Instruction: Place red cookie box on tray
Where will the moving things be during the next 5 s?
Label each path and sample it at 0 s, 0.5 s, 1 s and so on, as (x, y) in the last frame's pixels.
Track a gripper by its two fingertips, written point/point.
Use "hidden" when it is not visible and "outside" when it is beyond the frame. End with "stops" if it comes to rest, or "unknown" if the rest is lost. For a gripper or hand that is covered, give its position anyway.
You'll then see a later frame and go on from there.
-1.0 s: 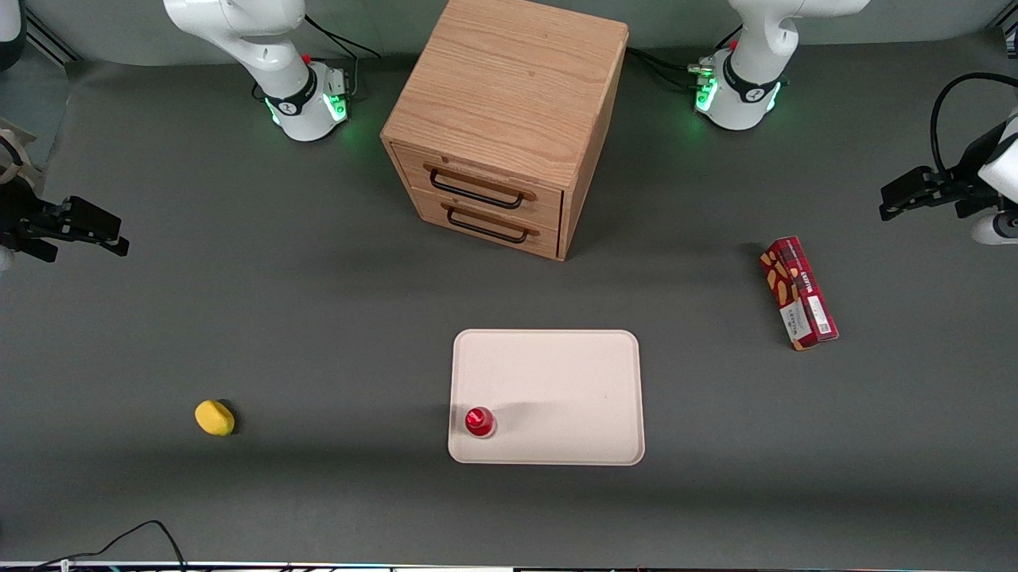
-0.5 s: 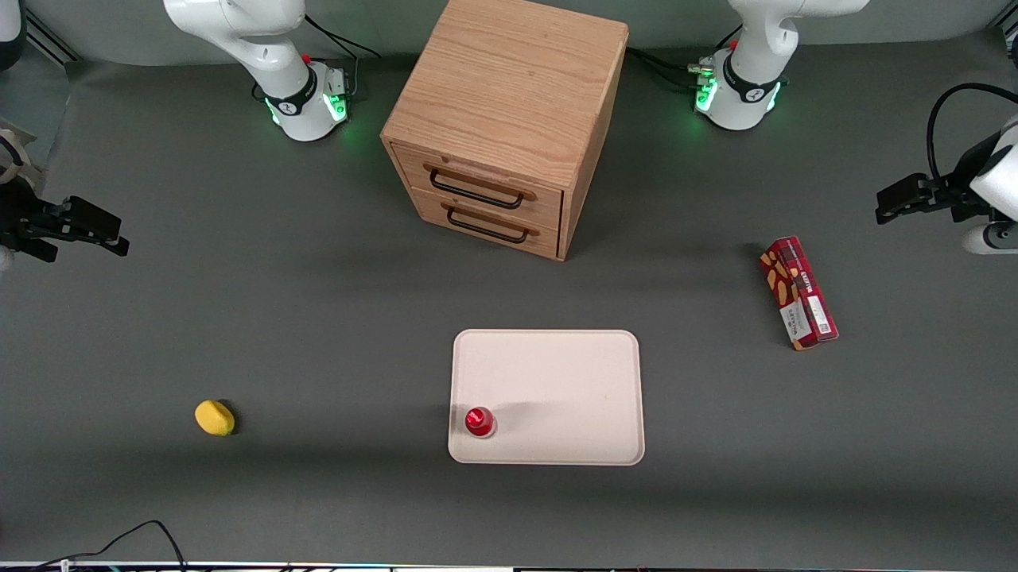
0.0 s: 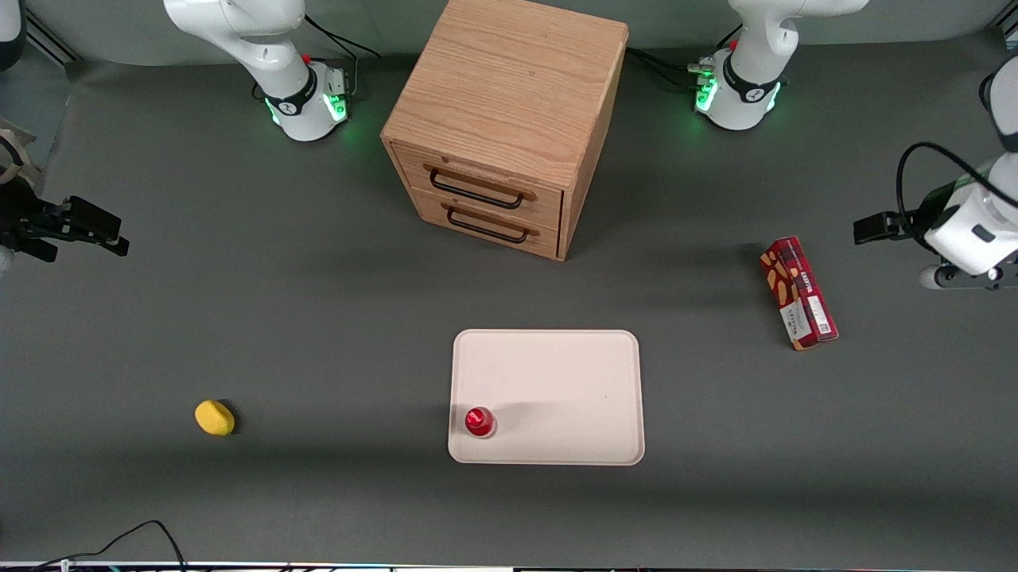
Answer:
red cookie box: (799, 294) (799, 294) (799, 294) (799, 294) (802, 289) (812, 278) (856, 213) (809, 197) (677, 239) (654, 287) (632, 335)
gripper: (858, 239)/(920, 235) (822, 267)/(871, 255) (802, 284)/(843, 269) (786, 307)/(824, 290) (794, 305)/(808, 298) (807, 291)/(819, 287) (867, 214)/(883, 210) (835, 190)/(854, 187) (663, 264)/(678, 258) (589, 353)/(602, 348) (588, 379)/(601, 375)

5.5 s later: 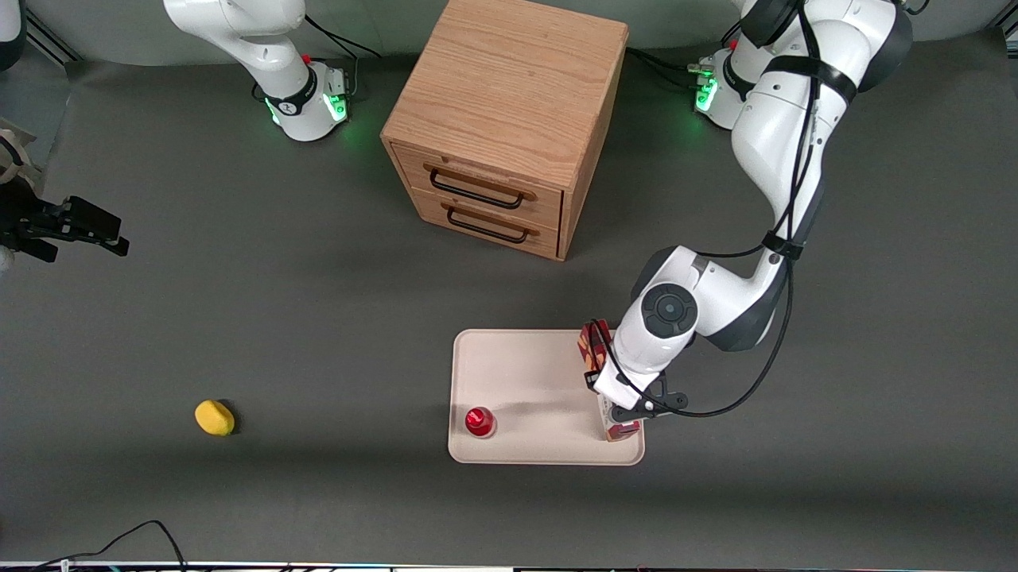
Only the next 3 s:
gripper: (606, 390)/(618, 387) (604, 392)/(618, 390) (596, 391)/(639, 381) (595, 380)/(638, 365) (615, 333)/(665, 316) (724, 257)/(790, 252) (853, 189)/(924, 191)

